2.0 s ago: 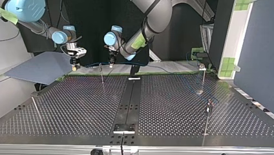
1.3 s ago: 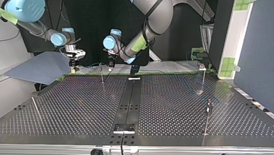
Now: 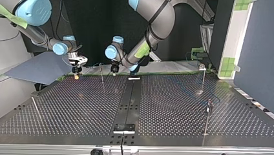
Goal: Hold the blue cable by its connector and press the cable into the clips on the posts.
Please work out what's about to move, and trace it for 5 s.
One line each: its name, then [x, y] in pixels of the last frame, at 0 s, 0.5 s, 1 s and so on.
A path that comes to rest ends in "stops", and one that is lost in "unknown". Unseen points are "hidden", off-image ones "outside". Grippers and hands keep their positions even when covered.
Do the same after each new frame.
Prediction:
blue cable: [161, 77] [161, 77] [161, 77] [161, 73] [161, 69] stops
robot's left gripper: [114, 75] [113, 76] [113, 76] [113, 72] [111, 66] [105, 64] [102, 62] stops

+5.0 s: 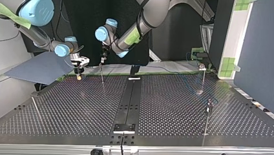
robot's left gripper: [104, 60] [104, 60] [106, 58] [105, 57] [110, 50] [110, 45] [106, 52] [110, 59] [113, 56] [110, 58] [109, 62]
robot's right gripper: [82, 77] [82, 77] [81, 72] [83, 65] stops

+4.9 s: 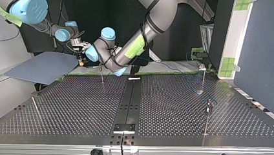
robot's left gripper: [109, 61] [111, 60] [114, 55] [117, 52] [111, 56] [116, 57] [118, 53] [117, 57] [118, 58] [123, 58] [122, 60]

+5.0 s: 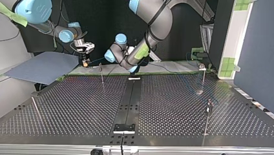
blue cable: [161, 66] [161, 65] [161, 63] [161, 59] [160, 59] [160, 61] [160, 64] stops
robot's left gripper: [122, 60] [120, 61] [121, 60] [118, 61] [109, 57] [105, 58] [104, 60] [105, 64] [108, 68] [111, 70] [110, 69]
robot's right gripper: [88, 64] [88, 63] [88, 63] [85, 64] [81, 65] [77, 66] [78, 67] [78, 68] stops

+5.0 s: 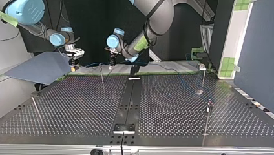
blue cable: [159, 66] [159, 70] [158, 76] [157, 79] [157, 80] [157, 80] [157, 80] [156, 81] [156, 81] [156, 78] [156, 75]
robot's left gripper: [110, 69] [110, 70] [113, 73] [116, 75] [116, 75] [116, 74] [115, 74] [116, 75] [115, 75] [112, 73] [112, 69]
robot's right gripper: [76, 69] [74, 70] [72, 72] [70, 75] [70, 76] [68, 78] stops

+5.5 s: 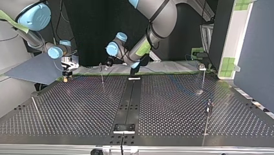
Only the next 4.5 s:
robot's left gripper: [107, 68] [107, 62] [100, 62] [100, 61] [100, 61] [102, 61] [107, 60] [109, 61] [106, 61] [105, 61]

